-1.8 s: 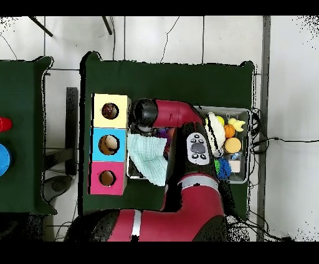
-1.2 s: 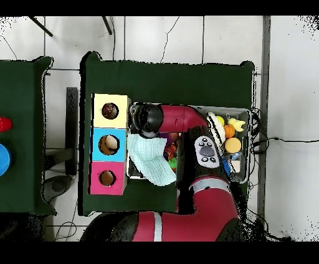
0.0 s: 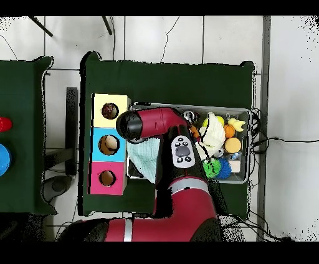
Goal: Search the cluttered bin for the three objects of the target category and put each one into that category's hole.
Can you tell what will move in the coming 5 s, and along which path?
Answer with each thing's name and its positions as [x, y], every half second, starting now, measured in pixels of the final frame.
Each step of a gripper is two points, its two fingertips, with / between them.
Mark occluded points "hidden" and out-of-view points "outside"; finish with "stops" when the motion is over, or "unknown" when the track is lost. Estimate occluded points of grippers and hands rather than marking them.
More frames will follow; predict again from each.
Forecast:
gripper: [139, 125]/[148, 125] [139, 125]/[148, 125] [139, 123]/[148, 122] [141, 121]/[149, 121] [140, 121]/[149, 121] [144, 120]/[144, 120] [145, 123]/[145, 123] [152, 126]/[152, 126] [156, 127]/[156, 127] [151, 128]/[151, 128] [145, 133]/[145, 133]

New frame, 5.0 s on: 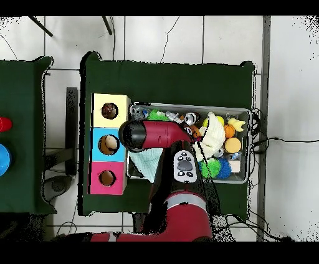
gripper: [145, 133]/[145, 133] [140, 132]/[149, 134] [141, 130]/[150, 132] [141, 126]/[150, 127] [140, 125]/[149, 126] [139, 125]/[148, 126] [140, 123]/[150, 125] [152, 114]/[162, 117] [145, 114]/[155, 117] [136, 120]/[145, 122] [136, 117]/[145, 119]

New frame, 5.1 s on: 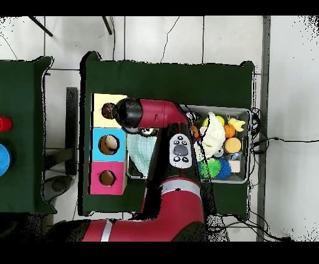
gripper: [136, 116]/[145, 117] [137, 112]/[146, 114] [138, 111]/[148, 113] [139, 112]/[148, 114] [140, 113]/[149, 114] [141, 113]/[150, 114] [145, 114]/[155, 116] [155, 122]/[165, 124] [160, 128]/[169, 129] [153, 131]/[162, 131] [147, 132]/[156, 132]

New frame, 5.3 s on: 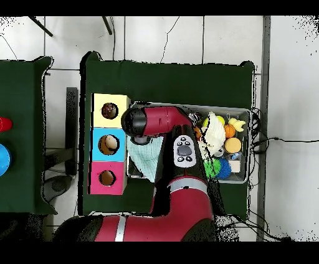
gripper: [146, 132]/[155, 133] [144, 132]/[153, 132] [144, 130]/[153, 131] [143, 123]/[152, 123] [140, 119]/[149, 119] [141, 117]/[149, 118] [141, 117]/[149, 118] [145, 119]/[145, 119] [147, 120]/[147, 120] [152, 122]/[152, 122] [156, 120]/[156, 120]

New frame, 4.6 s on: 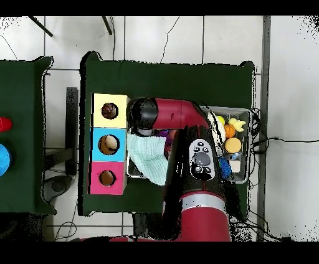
gripper: [154, 121]/[154, 121] [157, 121]/[157, 121] [157, 117]/[157, 117] [149, 117]/[149, 117] [135, 119]/[135, 119] [123, 121]/[123, 121] [114, 120]/[114, 120] [111, 116]/[111, 116] [113, 115]/[113, 115] [114, 108]/[114, 108] [111, 99]/[111, 99]

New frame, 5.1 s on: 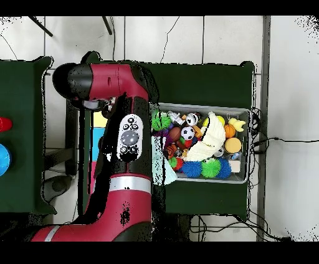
gripper: [111, 99]/[111, 99] [109, 93]/[109, 93] [108, 94]/[108, 94] [112, 102]/[112, 102] [130, 105]/[130, 105] [135, 101]/[135, 101] [128, 103]/[128, 103] [121, 105]/[121, 105] [119, 106]/[119, 106] [121, 109]/[121, 109] [117, 111]/[117, 111]

